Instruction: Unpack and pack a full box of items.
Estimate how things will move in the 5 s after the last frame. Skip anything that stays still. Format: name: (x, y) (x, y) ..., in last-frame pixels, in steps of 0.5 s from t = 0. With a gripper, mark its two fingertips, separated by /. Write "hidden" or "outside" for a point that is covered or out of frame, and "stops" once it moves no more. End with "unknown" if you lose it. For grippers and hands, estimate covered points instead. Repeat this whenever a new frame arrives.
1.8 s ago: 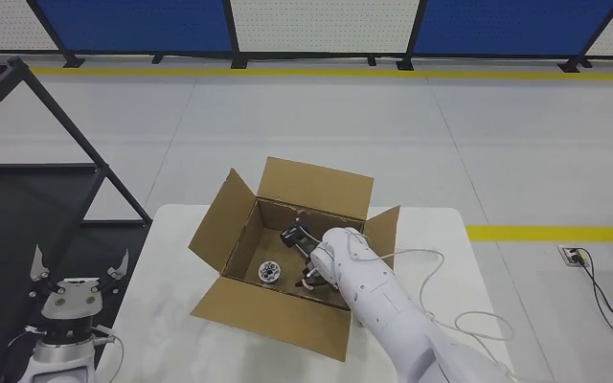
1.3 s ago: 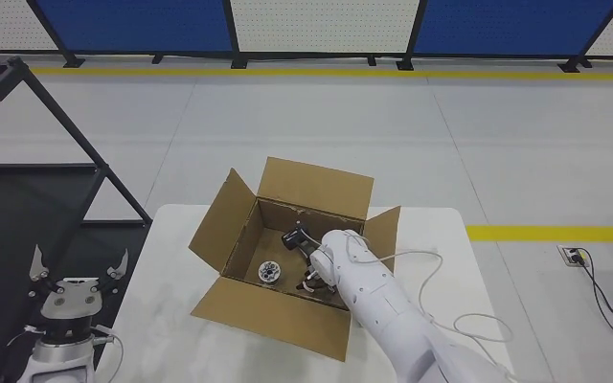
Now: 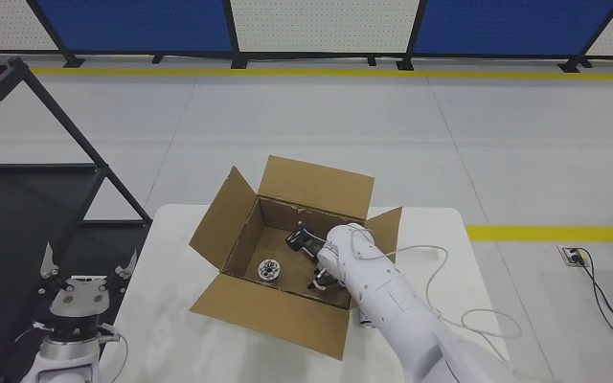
robot's left gripper: (139, 251)/(43, 244) (140, 250)/(44, 244) (136, 249)/(39, 244) (134, 249)/(36, 244) (131, 249)/(32, 245) (131, 249)/(32, 245) (132, 250)/(33, 246) (131, 250)/(32, 247) (129, 251)/(29, 249) (127, 252)/(27, 250) (131, 252)/(32, 249)
robot's right gripper: (321, 267)/(322, 266) (319, 273)/(325, 265) (311, 270)/(321, 259) (309, 272)/(325, 259) (310, 272)/(325, 260) (310, 272)/(325, 260) (312, 261)/(313, 260) (306, 266)/(320, 256) (307, 270)/(319, 261) (313, 265)/(316, 264) (316, 262)/(317, 261)

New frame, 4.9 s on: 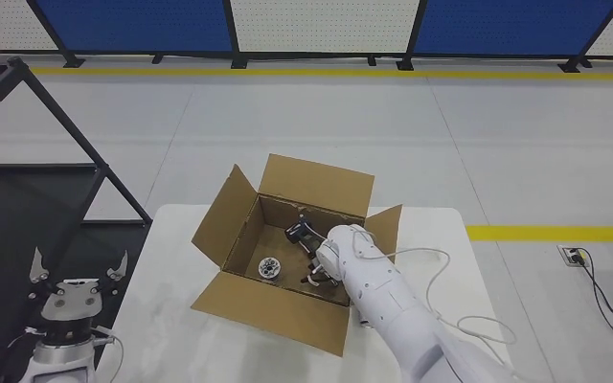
metal rod in clear bag: (316, 260) (320, 262) (322, 264) (320, 264) (318, 266) (316, 268) (314, 264) (290, 238) (307, 236) (324, 234) (341, 232)
robot's left gripper: (130, 252)/(31, 249) (137, 251)/(41, 246) (141, 250)/(46, 243) (133, 249)/(36, 245) (131, 249)/(33, 245) (129, 250)/(30, 246) (131, 250)/(33, 246) (139, 249)/(43, 243) (143, 250)/(49, 242) stops
robot's right gripper: (315, 262)/(316, 261) (322, 264)/(322, 264) (318, 269)/(327, 259) (313, 269)/(325, 257) (312, 271)/(325, 261) (319, 270)/(319, 270) (310, 264)/(311, 263) (294, 245)/(295, 245) (278, 229)/(279, 228) (281, 227)/(281, 227) (275, 226)/(276, 225)

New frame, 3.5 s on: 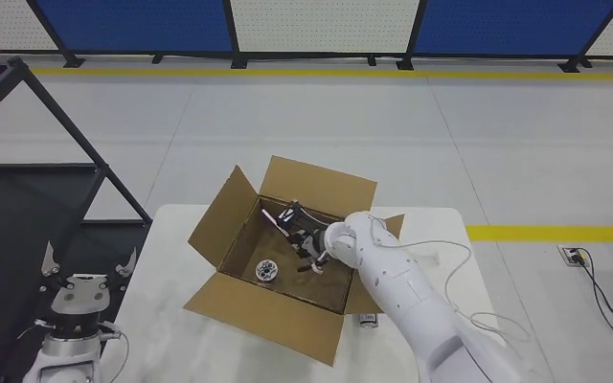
metal rod in clear bag: (290, 238) (307, 236) (324, 234) (341, 232) (358, 229) (374, 227) (381, 226) (431, 248) (424, 287) (428, 304) (426, 309)
robot's left gripper: (139, 249)/(43, 243) (143, 250)/(49, 242) (144, 251)/(50, 243) (144, 253)/(51, 245) (157, 251)/(69, 238) (165, 247)/(81, 232) (158, 247)/(73, 234) (173, 244)/(93, 225) (171, 239)/(90, 221) (155, 232)/(69, 219) (153, 233)/(66, 222)
robot's right gripper: (294, 245)/(295, 245) (278, 229)/(279, 228) (281, 227)/(281, 227) (275, 226)/(276, 225) (306, 236)/(307, 235) (373, 241)/(374, 240) (373, 241)/(373, 240) (424, 259)/(425, 258) (422, 294)/(423, 294) (427, 310)/(428, 310) (425, 317)/(426, 316)

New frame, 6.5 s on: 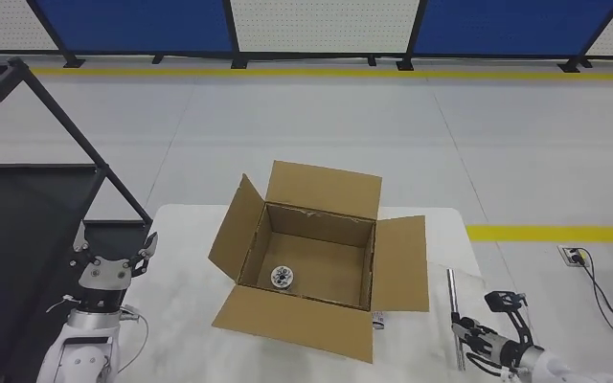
metal rod in clear bag: (456, 319) (452, 317) (458, 314) (468, 312) (475, 311) (484, 309) (473, 313) (458, 322) (454, 331) (429, 344) (423, 347)
robot's left gripper: (161, 235)/(77, 222) (154, 231)/(58, 219) (179, 238)/(89, 219) (181, 237)/(94, 217) (181, 237)/(94, 216) (180, 237)/(92, 217) (177, 237)/(89, 219) (174, 237)/(85, 219) (175, 236)/(88, 218) (172, 236)/(83, 219) (171, 236)/(82, 220)
robot's right gripper: (454, 325)/(455, 325) (449, 326)/(450, 325) (457, 321)/(458, 321) (466, 319)/(467, 319) (472, 320)/(472, 319) (483, 317)/(483, 317) (481, 321)/(481, 321) (475, 312)/(476, 312) (467, 327)/(467, 327) (450, 338)/(451, 337) (442, 341)/(443, 340)

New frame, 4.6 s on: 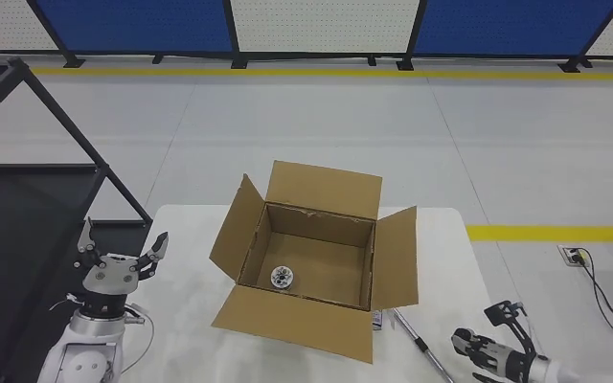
metal rod in clear bag: (423, 347) (423, 347) (423, 347) (423, 347) (423, 347) (424, 346) (429, 342) (451, 334) (465, 336) (468, 339) (456, 343)
robot's left gripper: (172, 236)/(83, 219) (171, 237)/(82, 220) (167, 237)/(78, 222) (164, 238)/(76, 224) (162, 240)/(72, 226) (162, 240)/(72, 227) (160, 241)/(70, 228) (167, 239)/(78, 224) (169, 239)/(81, 223) stops
robot's right gripper: (451, 338)/(451, 338) (436, 342)/(442, 339) (411, 370)/(452, 332) (405, 368)/(446, 329) (405, 350)/(428, 328) (411, 349)/(424, 335) (421, 334)/(423, 333) (449, 334)/(450, 334) (464, 335)/(466, 335) (467, 336)/(468, 336) (453, 344)/(454, 344)

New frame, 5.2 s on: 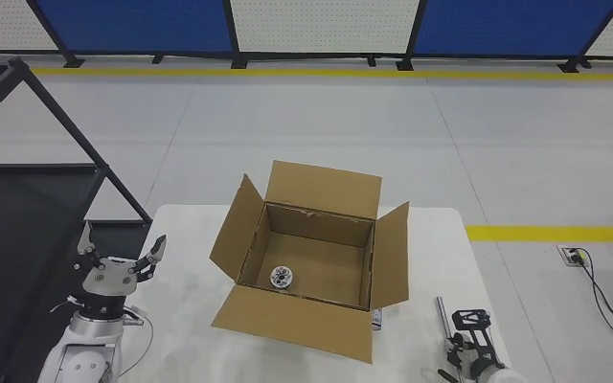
metal rod in clear bag: (450, 342) (439, 342) (433, 342) stops
robot's left gripper: (170, 239)/(83, 222) (171, 238)/(84, 221) (167, 238)/(78, 222) (149, 236)/(56, 226) (169, 240)/(85, 222) (177, 256)/(100, 232) (182, 258)/(109, 231) (206, 275)/(143, 241) (171, 260)/(90, 246) (126, 262)/(22, 273) (94, 254)/outside
robot's right gripper: (448, 343)/(450, 343) (432, 342)/(468, 339) (424, 335)/(480, 325) (419, 338)/(474, 322) (406, 309)/(471, 283) (354, 286)/(415, 232) (344, 294)/(404, 236) (264, 249)/(322, 194) (226, 263)/(281, 209) (203, 274)/(259, 222) (194, 281)/(248, 235)

